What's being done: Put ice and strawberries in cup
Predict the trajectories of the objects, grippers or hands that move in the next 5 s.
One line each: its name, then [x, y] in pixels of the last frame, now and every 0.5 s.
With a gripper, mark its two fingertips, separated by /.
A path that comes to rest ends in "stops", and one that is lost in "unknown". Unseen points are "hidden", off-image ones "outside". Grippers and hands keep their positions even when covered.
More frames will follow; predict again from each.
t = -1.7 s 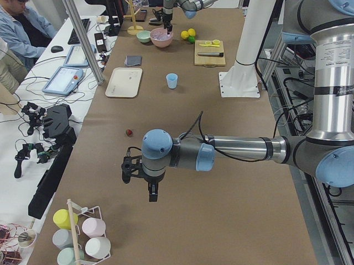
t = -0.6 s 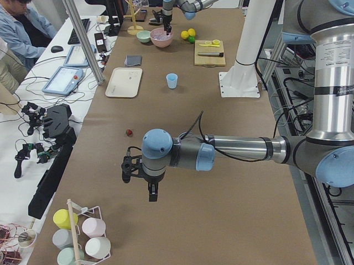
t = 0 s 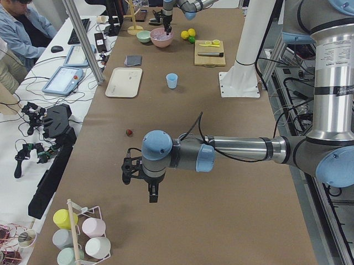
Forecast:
clear ice cube: [168, 36] [168, 36] [168, 36] [168, 36] [168, 34] [167, 32] [171, 43] [177, 57] [177, 65] [174, 69] [170, 72]
right gripper: [168, 35]/[169, 34] [168, 36]/[169, 35] [168, 36]/[169, 35] [168, 36]/[169, 35] [168, 35]/[168, 34] [167, 33]/[168, 32] [171, 43]/[172, 42] [177, 58]/[177, 56] [177, 66]/[177, 64] [174, 69]/[174, 68] [170, 72]/[171, 71]

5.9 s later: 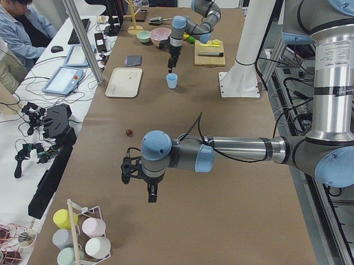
left gripper: [152, 202]/[153, 196] [152, 203]/[152, 197] [152, 204]/[152, 198] [151, 203]/[152, 197] [151, 202]/[152, 196] [150, 199]/[151, 193] [145, 186]/[145, 180] [134, 163]/[134, 158] [123, 140]/[124, 135] [126, 136]/[128, 132] [128, 136]/[129, 132]
right gripper: [170, 73]/[171, 71] [169, 63]/[169, 61] [168, 53]/[168, 51] [167, 41]/[167, 39] [167, 29]/[167, 27] [168, 17]/[168, 16] [169, 12]/[169, 10] outside outside outside outside

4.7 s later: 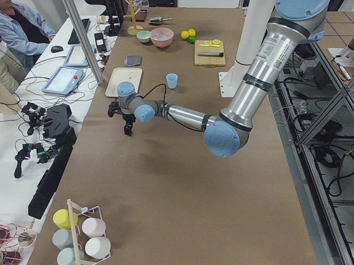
left gripper: [128, 135]/[129, 131] [128, 136]/[129, 132] [128, 137]/[129, 133] [128, 138]/[129, 133] [128, 138]/[129, 133] [128, 138]/[129, 134] [128, 137]/[129, 133] [129, 134]/[130, 131] [129, 129]/[130, 126] [130, 124]/[131, 121] [141, 102]/[142, 100]

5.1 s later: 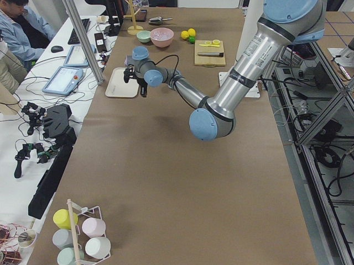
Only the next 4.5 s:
left gripper: [144, 97]/[144, 95] [158, 87]/[158, 85] [171, 78]/[171, 76] [173, 80]/[173, 78] [172, 81]/[173, 79] [165, 92]/[166, 89] [150, 121]/[151, 118] [134, 151]/[136, 146] [129, 170]/[130, 165] [131, 181]/[133, 176]

